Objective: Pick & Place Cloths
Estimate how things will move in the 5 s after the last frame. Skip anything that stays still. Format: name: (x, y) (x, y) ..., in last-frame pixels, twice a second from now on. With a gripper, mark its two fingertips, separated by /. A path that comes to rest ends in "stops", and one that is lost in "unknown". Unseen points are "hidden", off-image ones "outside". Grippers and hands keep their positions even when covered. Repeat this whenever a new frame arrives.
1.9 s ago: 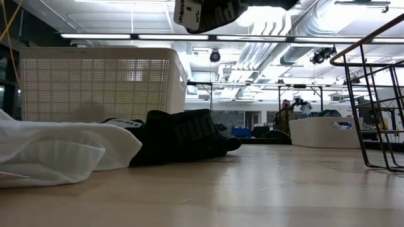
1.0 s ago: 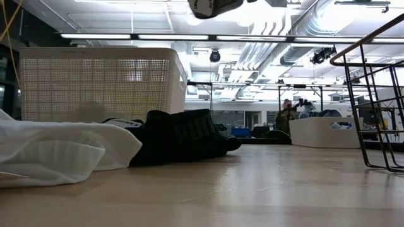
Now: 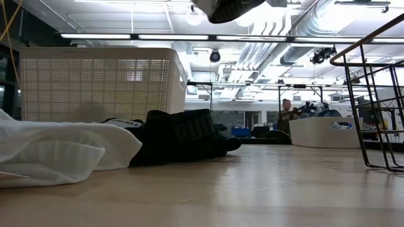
dark gray underwear: (230, 6) (229, 6) (240, 7) (262, 7) (305, 5) (344, 44) (376, 111) (401, 164) (399, 161) (398, 160) (398, 158)

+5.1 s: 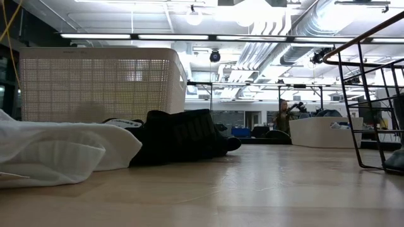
white cloth: (56, 151) (56, 151) (56, 151) (56, 151) (56, 151) (56, 151) (56, 151) (57, 151) (60, 150) (60, 146) (50, 139)
robot's left gripper: outside outside outside (126, 5)/outside (72, 21)/outside (9, 47)/outside outside outside outside outside outside
robot's right gripper: outside outside outside outside/(360, 23) (334, 7)/(323, 33) (309, 19)/(302, 38) (307, 22)/(300, 39) stops

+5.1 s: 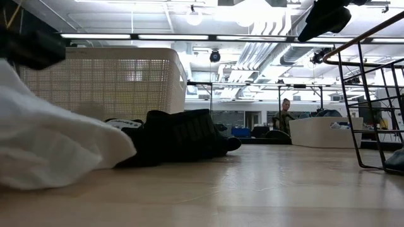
white cloth: (48, 137) (89, 65) (148, 20) (226, 10) (234, 9) (241, 8) (251, 7) (255, 6) (263, 6) hidden hidden
robot's left gripper: outside (29, 32)/(24, 31) (135, 6)/(133, 6) outside outside outside outside outside outside outside outside
robot's right gripper: (306, 23)/(299, 39) (305, 21)/(298, 38) outside/(277, 11) outside outside outside outside outside outside outside outside

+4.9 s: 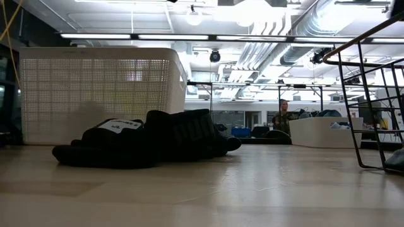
dark gray underwear: (397, 161) (397, 161) (397, 161) (395, 158) (388, 148) (394, 160) (397, 165) (396, 164) (392, 158) (387, 152) (385, 150)
black wire basket: (377, 98) (377, 98) (377, 98) (374, 97) (366, 90) (370, 92) (372, 93) (372, 94) (369, 95) (366, 97) (365, 98)

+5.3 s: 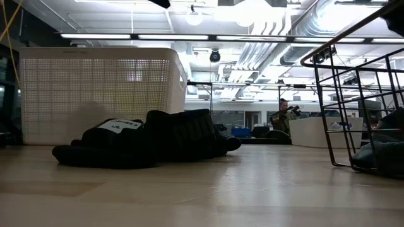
black Puma underwear: (150, 141) (150, 141) (150, 141) (150, 141) (150, 141) (150, 142) (149, 142) (147, 142) (145, 137) (187, 93) (238, 39)
robot's left gripper: (168, 4)/outside (164, 11)/outside (162, 39)/(162, 25) (168, 77)/(151, 74) (180, 110)/(162, 115) (173, 120)/(165, 124) (155, 146)/(160, 148) (153, 153)/(157, 153) (151, 153)/(151, 153) (211, 59)/(211, 58) outside
robot's right gripper: outside (371, 11)/(397, 40) (347, 6)/(361, 36) (355, 7)/(364, 37) (367, 6)/(373, 38) (376, 7)/(377, 39) (378, 17)/(379, 45) (378, 20)/(378, 47) (379, 23)/(379, 49) (380, 23)/(378, 49) (350, 19)/(347, 40)

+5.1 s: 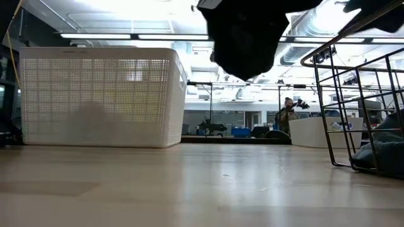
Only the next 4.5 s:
black Puma underwear: (249, 28) (249, 26) (250, 23) (263, 20) (276, 16) (287, 13) (297, 15) (340, 18) (378, 12) (394, 25)
robot's right gripper: (344, 14)/(340, 34) outside outside outside outside outside outside outside outside outside

